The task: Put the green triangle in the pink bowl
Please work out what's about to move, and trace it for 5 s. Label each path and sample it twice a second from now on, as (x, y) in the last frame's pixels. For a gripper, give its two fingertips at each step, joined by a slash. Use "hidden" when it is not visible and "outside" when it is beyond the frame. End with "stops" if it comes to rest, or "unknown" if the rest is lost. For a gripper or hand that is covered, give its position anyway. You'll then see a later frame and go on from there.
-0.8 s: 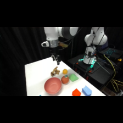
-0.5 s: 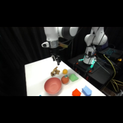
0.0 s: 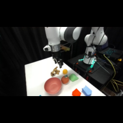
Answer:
green triangle block: (73, 77) (73, 77) (73, 77) (73, 77) (73, 77) (73, 77) (73, 77) (73, 77) (72, 75) (71, 71) (64, 71)
gripper: (56, 64)/(61, 68) (61, 67)/(67, 72) (66, 69)/(71, 74) (68, 72)/(73, 76) (70, 73)/(75, 77) (72, 73)/(77, 77) (72, 75)/(78, 79) (72, 76)/(78, 79) (74, 77)/(77, 79) (72, 71)/(75, 73) (66, 68)/(69, 70)

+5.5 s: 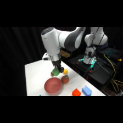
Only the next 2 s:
green triangle block: (56, 72) (53, 76) (50, 79) (49, 79) (50, 81)
gripper: (58, 71)/(61, 73) (55, 75)/(57, 77) (53, 77)/(55, 79) (52, 77)/(54, 79) (50, 74)/(55, 80)

